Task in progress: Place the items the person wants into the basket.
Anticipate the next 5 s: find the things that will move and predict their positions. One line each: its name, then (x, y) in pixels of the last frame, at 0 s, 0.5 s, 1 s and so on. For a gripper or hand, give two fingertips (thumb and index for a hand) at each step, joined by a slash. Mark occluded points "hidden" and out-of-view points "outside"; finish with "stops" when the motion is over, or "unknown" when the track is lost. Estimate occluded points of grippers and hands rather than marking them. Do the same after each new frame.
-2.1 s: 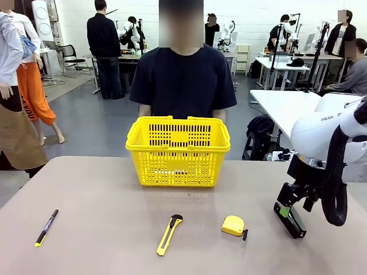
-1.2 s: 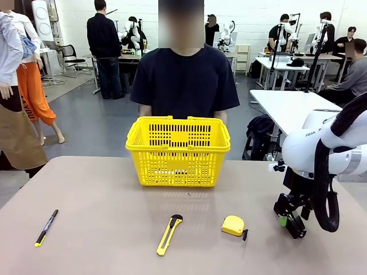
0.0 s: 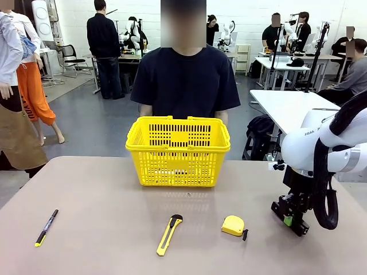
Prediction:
black stapler: (290, 219) (307, 180) (312, 160) (313, 154) (290, 140) (222, 112) (192, 114) (189, 117) (188, 120) (185, 128) (185, 138)
robot's right gripper: (295, 223)/(289, 224) (315, 185)/(303, 187) (321, 161)/(307, 161) (322, 159)/(307, 160) (300, 145)/(289, 147) (227, 110)/(222, 116) (197, 113)/(194, 119) (194, 119)/(192, 125) (194, 119)/(192, 124) (189, 128)/(188, 134) (188, 137)/(187, 143)

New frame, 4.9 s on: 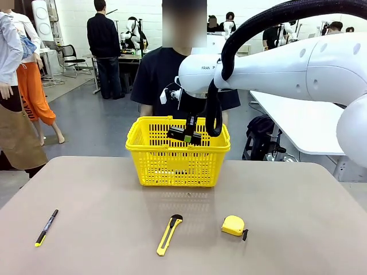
black stapler: (184, 136) (186, 142) (185, 144) (184, 158) (184, 172) stops
robot's right gripper: (188, 135)/(187, 141) (189, 143)/(188, 148) (189, 137)/(188, 147) (189, 136)/(188, 147) (189, 136)/(189, 147) (219, 117)/(213, 127) (279, 147)/(267, 161) (300, 166)/(283, 180) (298, 167)/(281, 181) (316, 156)/(300, 171) outside

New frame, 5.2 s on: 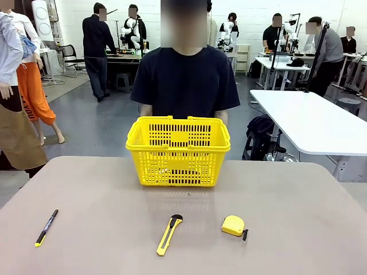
human hand: outside outside outside (197, 116)/(200, 120) (201, 107)/(203, 111) (208, 93)/(210, 96) (223, 124)/(223, 134) (239, 155)/(236, 172) (235, 149)/(233, 168) (237, 143)/(237, 162) (235, 139)/(236, 158)

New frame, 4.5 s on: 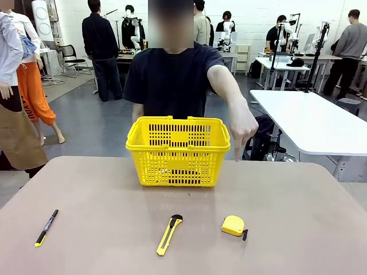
human hand: (237, 143)/(237, 162) (235, 139)/(236, 158) (233, 134)/(235, 155) (237, 128)/(241, 150) (237, 128)/(240, 150) (236, 128)/(240, 151) (236, 128)/(239, 152) (228, 116)/(231, 133) (223, 91)/(224, 96) outside outside
robot's right gripper: outside outside (366, 157)/(364, 166) (320, 171)/(302, 177) (314, 168)/(292, 174) (309, 170)/(287, 177) (270, 196)/(246, 206) (262, 207)/(235, 212) (257, 208)/(227, 208) (257, 211)/(227, 210) (253, 224)/(222, 220)

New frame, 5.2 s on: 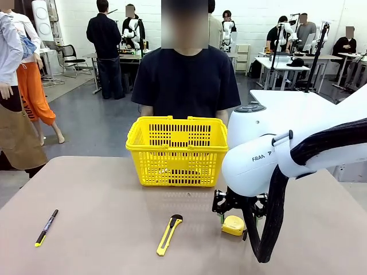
yellow tape measure: (233, 226) (233, 226) (233, 226) (232, 226) (231, 224) (231, 215) (233, 180) (228, 152) (218, 129) (208, 107) (194, 112)
robot's right gripper: (254, 225)/(223, 221) (250, 226)/(221, 222) (251, 227)/(222, 222) (239, 228)/(224, 226) (239, 227)/(223, 225) (239, 220)/(219, 217) (249, 170)/(225, 166) (248, 167)/(224, 163) (248, 160)/(224, 159) (216, 106)/(198, 110) (194, 111)/(181, 116)

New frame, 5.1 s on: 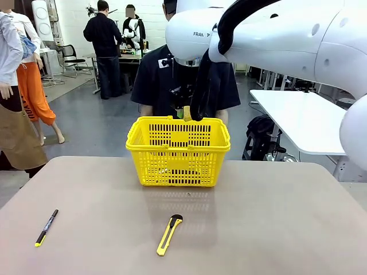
yellow tape measure: (192, 113) (192, 113) (193, 119) (196, 138) (194, 155) (191, 162) (190, 167) stops
robot's right gripper: (194, 111)/(181, 117) (194, 111)/(181, 116) (196, 117)/(183, 122) (199, 135)/(187, 140) (199, 152)/(188, 157) (200, 148)/(185, 155) (200, 147)/(184, 155) (201, 139)/(184, 145) (235, 122)/(213, 126) (273, 172)/(250, 177) (266, 185)/(244, 190)

